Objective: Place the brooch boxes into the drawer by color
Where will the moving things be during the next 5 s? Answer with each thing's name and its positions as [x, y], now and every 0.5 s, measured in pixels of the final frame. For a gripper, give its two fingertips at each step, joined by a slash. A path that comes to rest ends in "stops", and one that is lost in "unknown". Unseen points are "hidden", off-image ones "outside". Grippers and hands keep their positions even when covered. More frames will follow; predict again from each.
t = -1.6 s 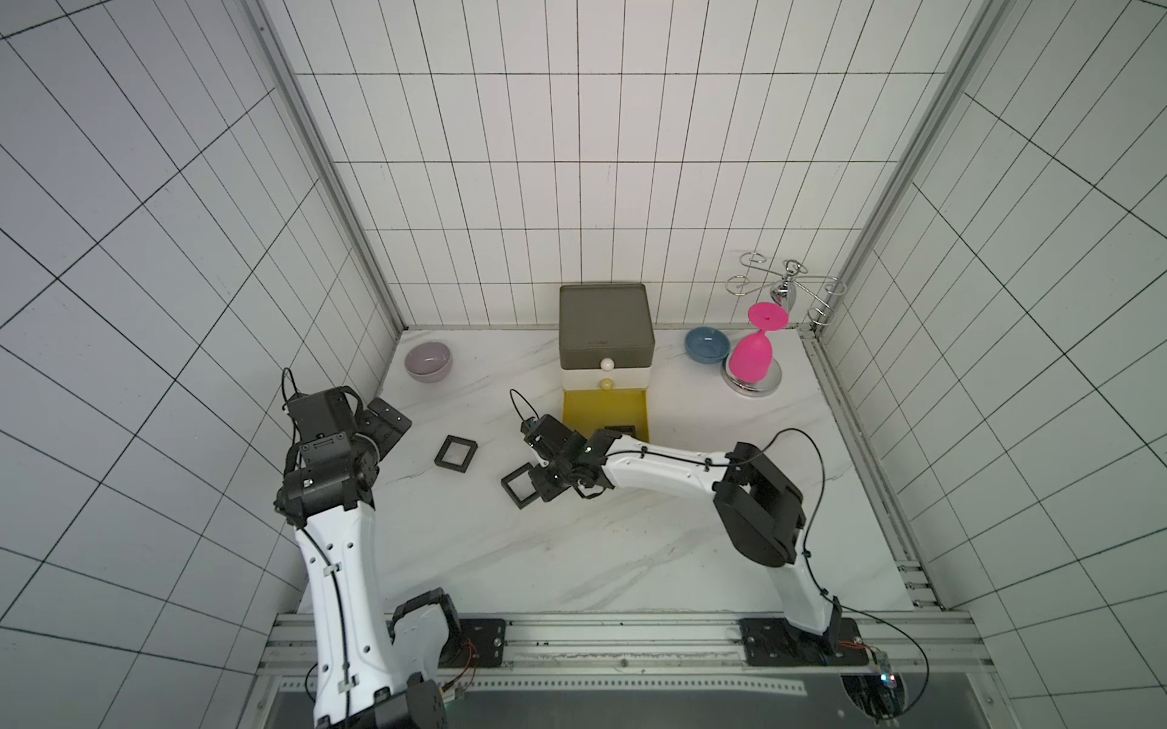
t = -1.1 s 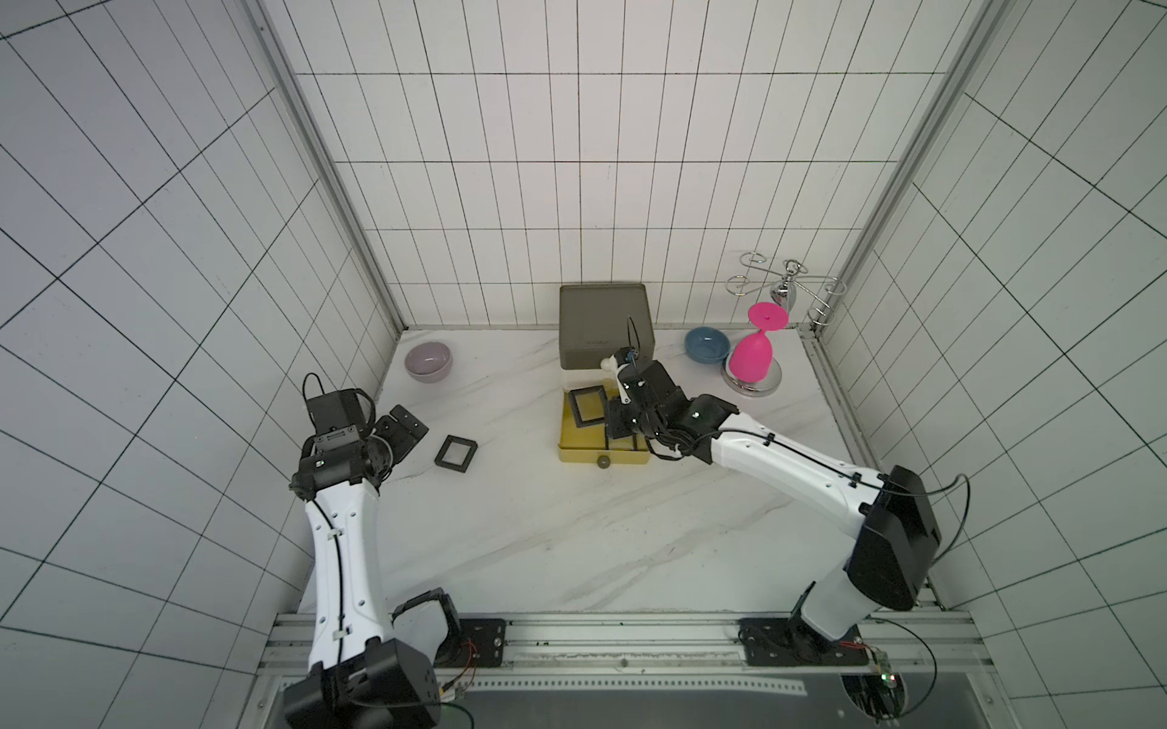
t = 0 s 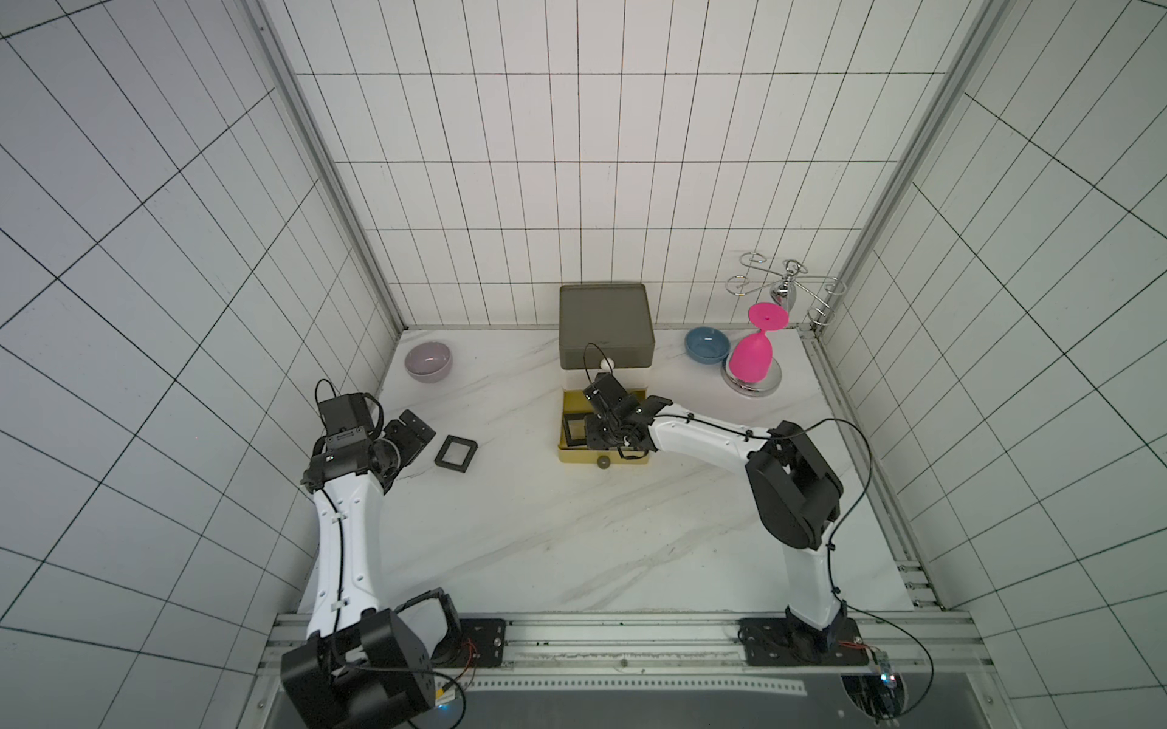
black square brooch box: [456, 454] [456, 454] [456, 454] [456, 454] [456, 454] [457, 453] [470, 445] [523, 399] [583, 406] [589, 427] [588, 434]
robot's left gripper: [395, 467]/[427, 428] [395, 469]/[426, 430] [419, 474]/[442, 446] [427, 484]/[447, 460] [435, 474]/[451, 456] [445, 469]/[453, 459] [453, 462]/[454, 460] [511, 397]/[513, 395] [573, 409]/[575, 408] [575, 432]/[577, 431] [569, 435]/[578, 434]
robot's right gripper: [595, 432]/[599, 431] [588, 436]/[602, 434] [595, 420]/[611, 419] [611, 442]/[627, 440] [615, 446]/[631, 445] [617, 446]/[634, 445] [618, 447]/[634, 445] [638, 443]/[655, 442] [676, 445]/[693, 446] stops

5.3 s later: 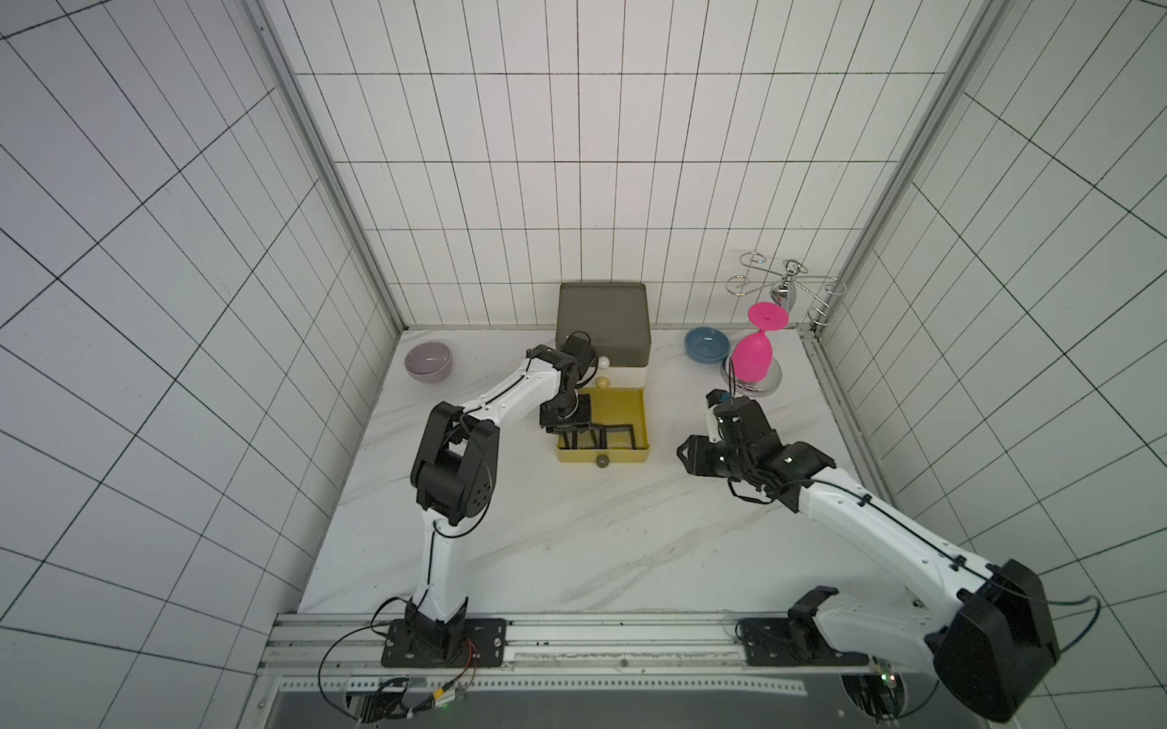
black square brooch box: [578, 439] [578, 439] [578, 439] [578, 439] [580, 433] [580, 415] [580, 406] [580, 405] hidden hidden hidden
black square brooch box: [589, 436] [589, 436] [589, 436] [589, 436] [591, 429] [591, 413] [591, 404] [591, 403] hidden hidden hidden
black square brooch box: [618, 439] [618, 439] [618, 439] [618, 439] [620, 431] [620, 415] [618, 406] [618, 403] hidden hidden hidden
yellow drawer: [602, 425] [602, 425] [602, 425] [602, 425] [604, 419] [604, 405] [604, 397] [604, 396] [602, 379] stops
robot's left gripper: [563, 431]/[582, 430] [525, 386]/[552, 377] [443, 430]/[477, 409] [435, 431]/[468, 408] [439, 433]/[471, 410] [440, 433]/[471, 410] [440, 433]/[471, 409] [441, 432]/[472, 409] [441, 433]/[472, 410] [441, 433]/[471, 410] [425, 424]/[460, 400]
robot's right gripper: [678, 452]/[695, 453] [657, 455]/[678, 455] [650, 463]/[652, 463] [643, 474]/[644, 475] [632, 450]/[633, 450] [627, 428]/[628, 429] [640, 420]/[641, 421] [640, 422]/[641, 423] [635, 399]/[636, 399] [632, 393]/[640, 403] [680, 401]/[705, 417]

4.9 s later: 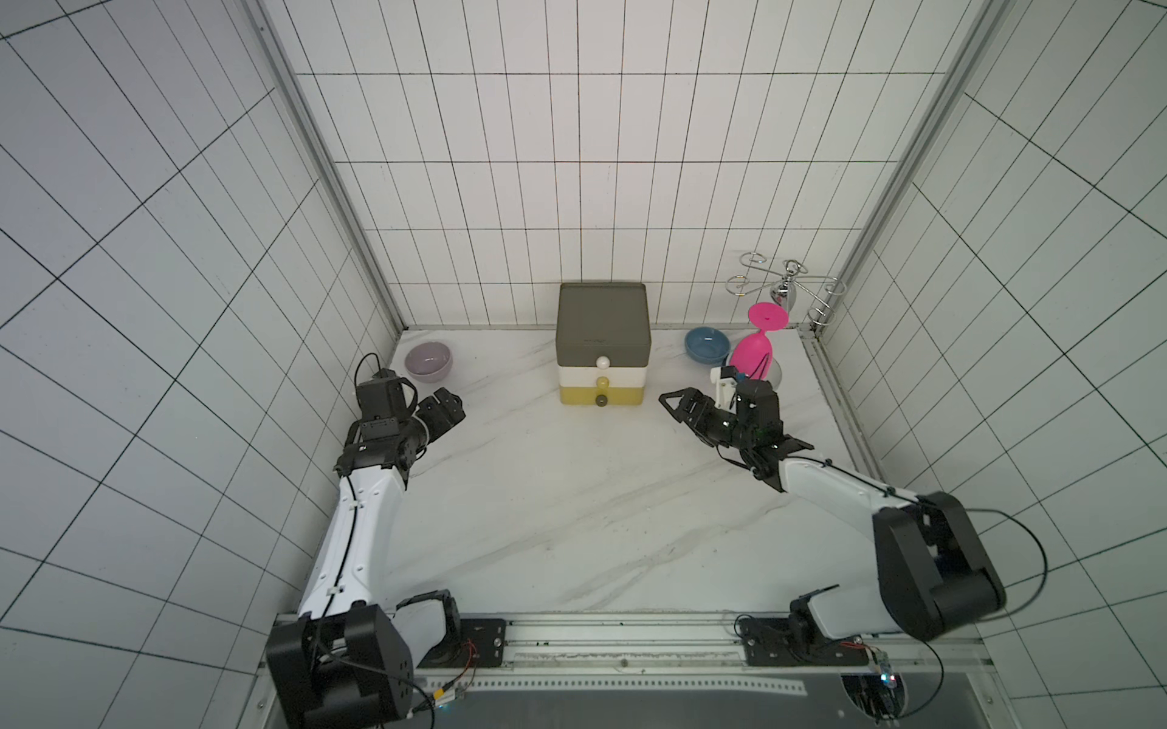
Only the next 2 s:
robot's left gripper: [426, 426]/[459, 400] [427, 430]/[469, 414] [414, 424]/[455, 407] [442, 414]/[483, 405] [439, 417]/[481, 408]
robot's right gripper: [662, 397]/[684, 416] [769, 394]/[813, 410] [782, 421]/[831, 436] [772, 420]/[818, 432] [771, 422]/[816, 433]

